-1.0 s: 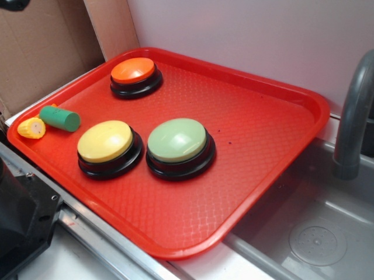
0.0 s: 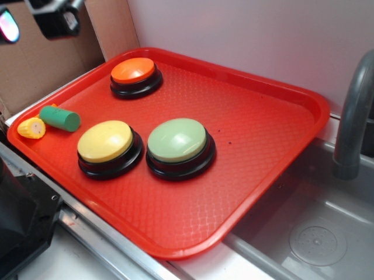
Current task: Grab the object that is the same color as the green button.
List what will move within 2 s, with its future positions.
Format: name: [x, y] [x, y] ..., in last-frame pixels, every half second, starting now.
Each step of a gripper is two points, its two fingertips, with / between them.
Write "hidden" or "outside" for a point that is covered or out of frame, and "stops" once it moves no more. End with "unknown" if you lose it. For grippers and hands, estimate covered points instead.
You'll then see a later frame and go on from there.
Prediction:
green cylinder: [60, 118] [60, 118] [60, 118] [63, 115] [68, 112]
robot's right gripper: [19, 46]/[67, 40] [32, 95]/[78, 81] [46, 121]/[83, 103] [62, 133]/[93, 113] [64, 128]/[93, 114]

